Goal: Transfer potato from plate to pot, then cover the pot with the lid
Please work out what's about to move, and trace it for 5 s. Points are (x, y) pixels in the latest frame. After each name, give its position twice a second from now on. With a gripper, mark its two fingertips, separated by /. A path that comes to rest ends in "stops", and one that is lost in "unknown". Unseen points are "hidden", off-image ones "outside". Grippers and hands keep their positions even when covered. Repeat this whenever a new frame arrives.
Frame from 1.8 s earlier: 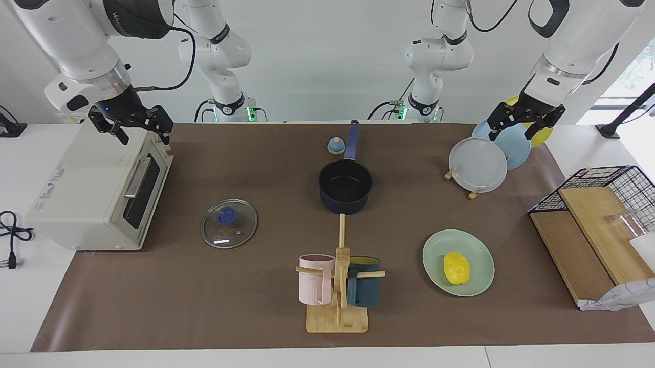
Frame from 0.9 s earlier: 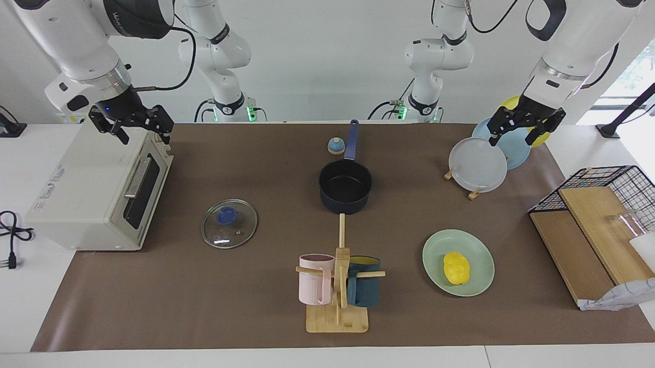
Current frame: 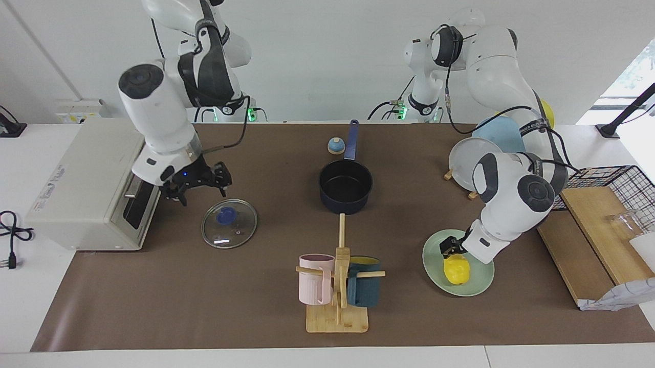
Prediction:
yellow potato: (456, 268) (456, 268) (456, 270) (439, 218) (416, 171) (369, 159) (355, 173) (348, 180) (345, 182) stops
glass lid with blue knob: (228, 223) (228, 223) (228, 223) (228, 223) (228, 224) (228, 224) (227, 223) (228, 221) (241, 215) (260, 207) (268, 204)
robot's left gripper: (447, 257)/(477, 257) (443, 267)/(472, 267) (445, 269)/(467, 269) (449, 256)/(471, 255) (402, 167)/(423, 164) (355, 161)/(373, 158) (342, 178)/(360, 175) (338, 184)/(355, 182) (332, 186)/(349, 184) (332, 186)/(349, 184) (330, 185)/(355, 183)
robot's right gripper: (187, 203)/(222, 195) (211, 225)/(241, 216) (210, 224)/(239, 216) (212, 223)/(240, 215) (215, 222)/(238, 215) (217, 222)/(236, 216) (221, 222)/(236, 217) (222, 222)/(235, 218) (233, 215)/(246, 210) (254, 206)/(268, 202) (261, 205)/(274, 201)

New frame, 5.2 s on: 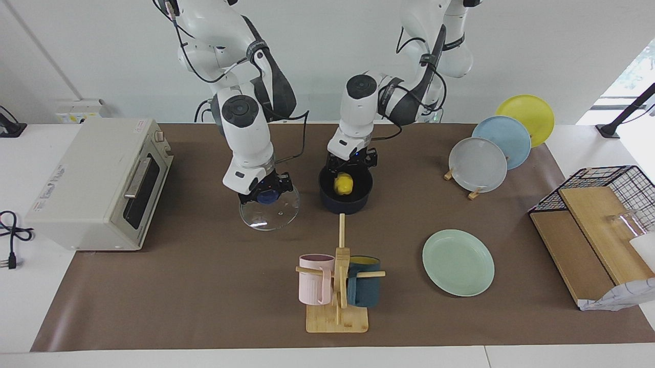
glass lid with blue knob: (269, 204) (299, 190) (350, 168) (352, 176) (349, 180) (348, 180) stops
robot's left gripper: (336, 177)/(363, 174) (402, 142)/(433, 140) (483, 137)/(515, 137) (494, 125)/(527, 124) (494, 134)/(528, 133) (490, 137)/(524, 136) stops
robot's right gripper: (262, 204)/(276, 200) (294, 187)/(308, 185) (346, 165)/(359, 165) (346, 174)/(359, 175) (343, 179)/(356, 179) (342, 178)/(355, 179) (340, 178)/(353, 178) (340, 177)/(352, 178) (336, 177)/(360, 177) (337, 175)/(366, 175) (323, 178)/(354, 179)

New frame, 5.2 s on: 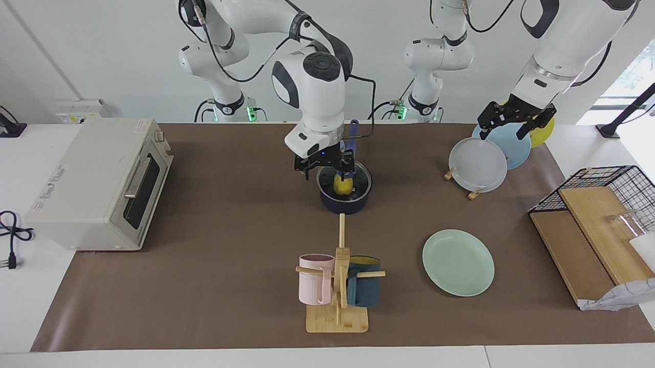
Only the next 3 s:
robot's right gripper: (309, 179)/(341, 180) (213, 179)/(249, 177) (158, 175)/(196, 172) (161, 150)/(198, 148) (157, 146)/(194, 145) (153, 148)/(190, 147) (150, 148)/(187, 148)

